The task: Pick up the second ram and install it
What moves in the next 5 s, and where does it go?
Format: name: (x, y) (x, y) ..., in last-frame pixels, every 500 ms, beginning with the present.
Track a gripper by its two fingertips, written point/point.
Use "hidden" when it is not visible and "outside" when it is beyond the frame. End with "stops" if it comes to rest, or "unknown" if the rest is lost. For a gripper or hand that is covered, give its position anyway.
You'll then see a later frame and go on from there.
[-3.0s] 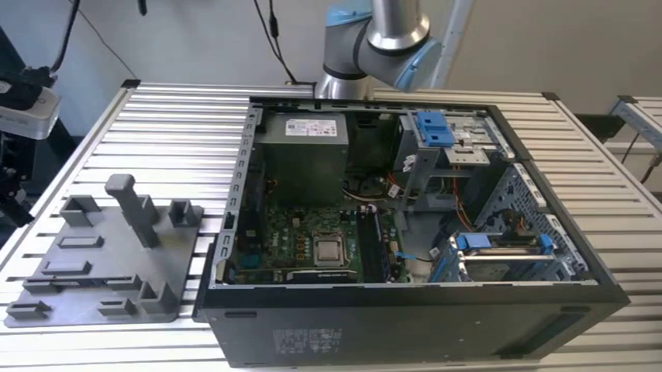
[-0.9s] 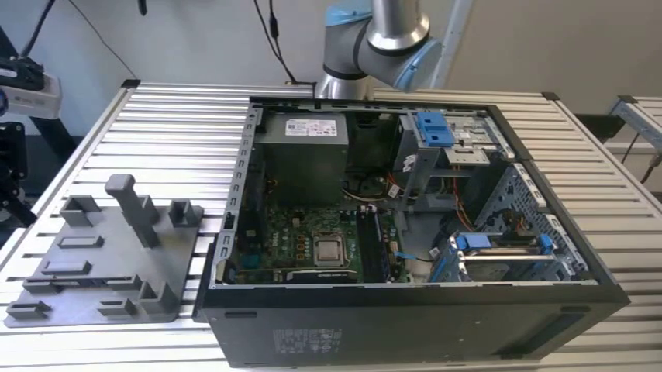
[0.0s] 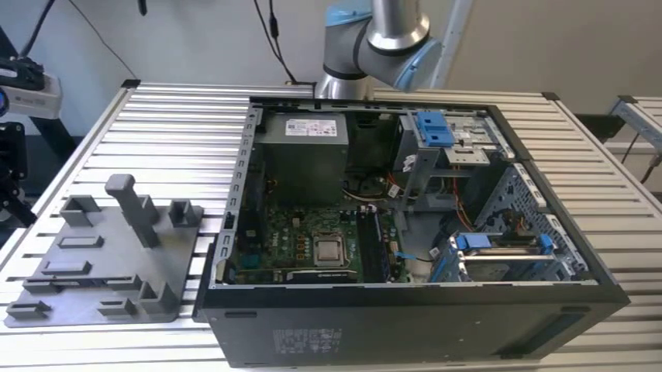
gripper: (22, 226)/(21, 226) (22, 226)/(21, 226) (25, 221)/(18, 231) (30, 213)/(12, 238) (30, 213)/(12, 238) (30, 213)/(12, 238) (30, 214)/(12, 239) (32, 216)/(15, 241) (36, 220)/(19, 245) (40, 224)/(24, 249) (45, 228)/(30, 252)

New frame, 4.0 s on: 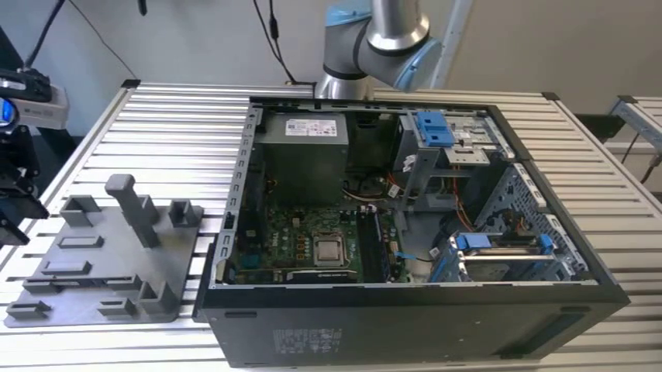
gripper: (36, 220)/(19, 245) (40, 224)/(24, 249) (45, 228)/(30, 252) (48, 231)/(34, 256) (51, 235)/(38, 259) (53, 238)/(42, 262) (57, 240)/(45, 264) (60, 242)/(49, 265) stops

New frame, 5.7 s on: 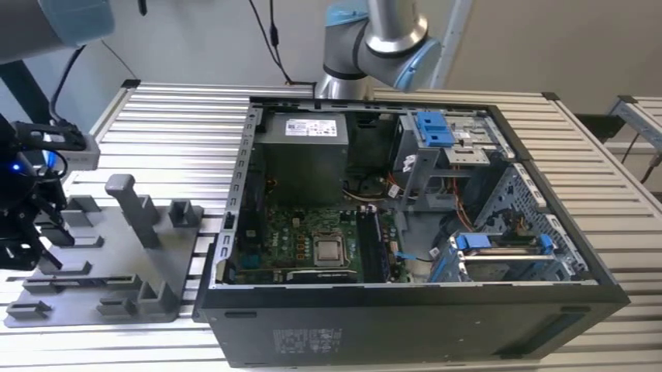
gripper: (64, 247)/(53, 271) (66, 250)/(56, 273) (69, 253)/(59, 276) (72, 255)/(63, 278) (76, 257)/(67, 280) (77, 259)/(68, 281) (78, 260)/(69, 283) (79, 262)/(71, 285) (82, 265)/(74, 287) stops

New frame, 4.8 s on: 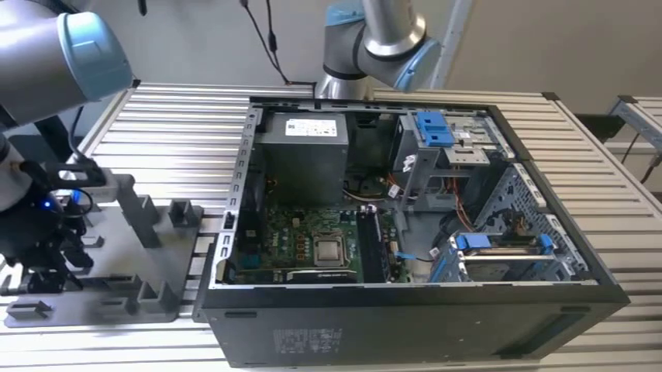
gripper: (84, 268)/(76, 291) (84, 270)/(77, 292) (85, 272)/(77, 294) (86, 273)/(78, 295) (86, 273)/(78, 295) (86, 274)/(78, 294) (84, 280)/(81, 288) stops

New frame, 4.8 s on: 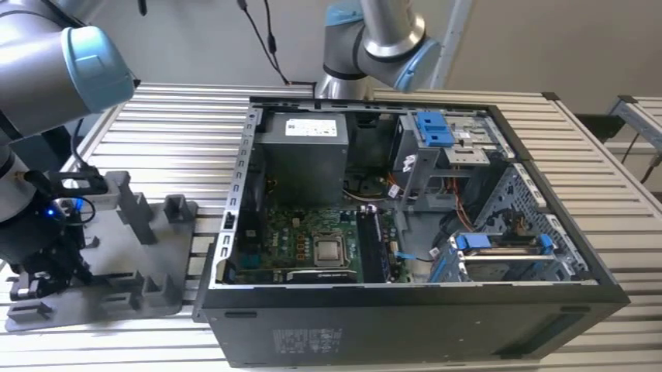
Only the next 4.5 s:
dark RAM stick: (82, 282) (80, 280) (78, 278) (76, 275) (74, 273) (72, 270) (70, 268) (68, 265) (65, 262) (63, 260)
gripper: (83, 283)/(82, 285) (82, 282)/(81, 285) (78, 277)/(77, 280) (74, 273)/(73, 276) (71, 271)/(70, 274) (71, 270)/(70, 273) (69, 268)/(68, 271) (66, 265)/(65, 268) (64, 263)/(62, 266) (61, 260)/(59, 263)

